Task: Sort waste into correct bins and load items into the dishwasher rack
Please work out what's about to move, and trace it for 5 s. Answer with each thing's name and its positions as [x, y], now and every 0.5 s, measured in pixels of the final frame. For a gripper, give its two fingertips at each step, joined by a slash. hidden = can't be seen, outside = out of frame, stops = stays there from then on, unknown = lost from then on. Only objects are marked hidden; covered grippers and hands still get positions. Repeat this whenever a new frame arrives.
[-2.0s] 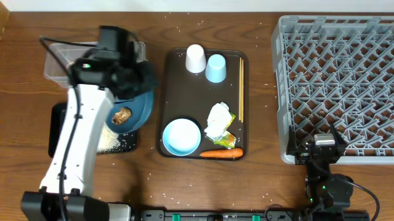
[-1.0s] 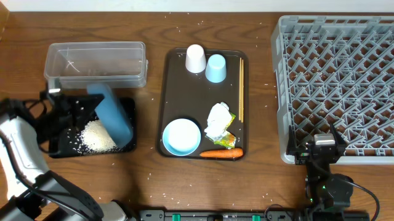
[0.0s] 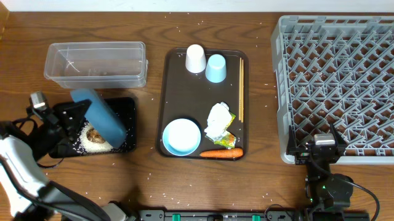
dark blue plate: [99, 118] [128, 109] [156, 99] [181, 90] [179, 90] [178, 89] [182, 90] [186, 91] [190, 92] stops
robot's left gripper: [89, 101]/[89, 101] [137, 92]/[137, 92] [188, 86]/[189, 86] [210, 85]/[211, 85] [210, 87]/[211, 87] [211, 91]/[212, 91] [220, 97]/[223, 97] [212, 104]/[221, 106] [222, 135]/[248, 142] [211, 163]/[238, 146] [218, 161]/[238, 139]

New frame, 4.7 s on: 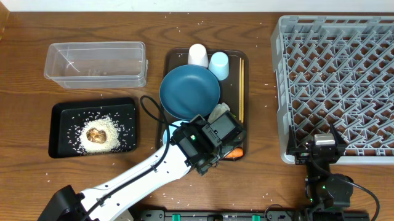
robot's left gripper: [214, 159]/[240, 140] [220, 162]/[239, 139] [223, 162]/[239, 141] [224, 162]/[239, 142] [221, 155]/[241, 138] [225, 155]/[246, 144] [218, 132]/[243, 129] [218, 115]/[242, 119] [218, 121]/[241, 127] [218, 125]/[241, 131] [223, 126]/[236, 130]

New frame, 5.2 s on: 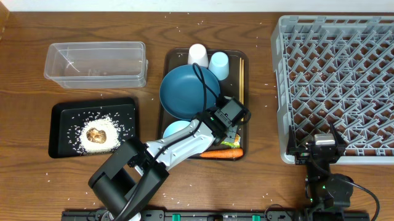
crumpled white napkin: hidden hidden [230, 114] [169, 56] [127, 56] [99, 68] stops
robot's left gripper: [225, 127]/[234, 129] [230, 126]/[230, 126] [239, 120]/[239, 120] [175, 61]/[176, 61] [113, 53]/[125, 45] [115, 53]/[138, 39] [204, 95]/[225, 93] [217, 131]/[246, 128] [216, 143]/[243, 130] stops

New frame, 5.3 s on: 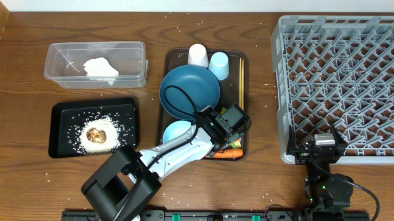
yellow-green snack wrapper: [225, 128] [225, 128] [226, 128] [227, 127] [230, 122] [235, 109] [197, 94] [159, 79] [122, 63] stops
robot's left gripper: [222, 144]/[239, 133] [223, 143]/[237, 135] [224, 143]/[235, 136] [229, 139]/[230, 139] [235, 133]/[235, 133] [230, 116]/[231, 116] [151, 60]/[152, 59] [96, 68]/[102, 49] [114, 72]/[128, 48] [163, 88]/[187, 80] [221, 136]/[242, 159]

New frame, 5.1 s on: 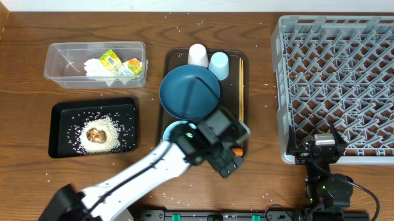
robot's left gripper: [225, 141]/[243, 166] [225, 134]/[237, 163] [227, 137]/[234, 165] [230, 134]/[237, 163] [229, 133]/[236, 162] [225, 133]/[231, 160] [227, 132]/[233, 160] [224, 127]/[231, 154] [226, 130]/[233, 156] [228, 130]/[235, 155] [228, 133]/[234, 156]

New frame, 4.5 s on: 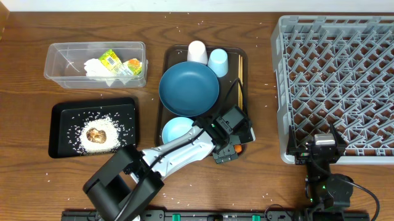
orange carrot: [221, 149] [221, 149] [220, 149] [220, 149] [220, 149] [220, 149] [220, 149] [220, 149] [211, 140] [196, 125] [181, 109]
robot's left gripper: [228, 130]/[235, 155] [228, 133]/[234, 156] [229, 138]/[234, 156] [229, 143]/[233, 155] [231, 140]/[236, 150] [225, 143]/[232, 156] [226, 142]/[232, 156] [226, 144]/[232, 156] [227, 145]/[230, 153] [229, 142]/[233, 148] [211, 112]/[215, 116]

